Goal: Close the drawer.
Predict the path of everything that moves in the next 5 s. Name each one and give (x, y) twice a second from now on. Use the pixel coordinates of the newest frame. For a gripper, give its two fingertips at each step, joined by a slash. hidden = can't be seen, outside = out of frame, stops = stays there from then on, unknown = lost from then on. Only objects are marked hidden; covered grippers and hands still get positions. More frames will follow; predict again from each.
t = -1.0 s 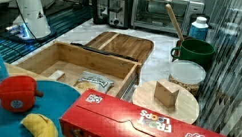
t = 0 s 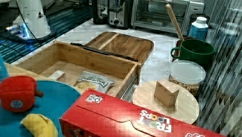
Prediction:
wooden drawer with black handle: (82, 75) (82, 75) (82, 75) (82, 75) (82, 75) (82, 75) (82, 75) (81, 75) (78, 78) (71, 84) (62, 93)
Deep River chip bag: (93, 84) (93, 84) (93, 84) (93, 84) (93, 84) (93, 84) (93, 84) (92, 85) (90, 88) hidden hidden
small white box: (56, 78) (56, 78) (56, 78) (56, 78) (56, 78) (56, 78) (56, 78) (56, 78) (52, 81) hidden hidden
black robot gripper: outside outside outside outside (105, 19)/(122, 22) (106, 31)/(117, 34) (107, 43)/(113, 45) (108, 54)/(110, 55) (107, 57)/(109, 58) (102, 62)/(104, 63) (95, 70)/(97, 71)

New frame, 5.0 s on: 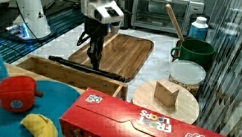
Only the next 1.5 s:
wooden drawer with black handle: (62, 93) (50, 103) (42, 109) (42, 109)
black robot gripper: (95, 70)/(97, 71) (86, 81)/(89, 82) (81, 87)/(84, 88) (81, 87)/(84, 88)

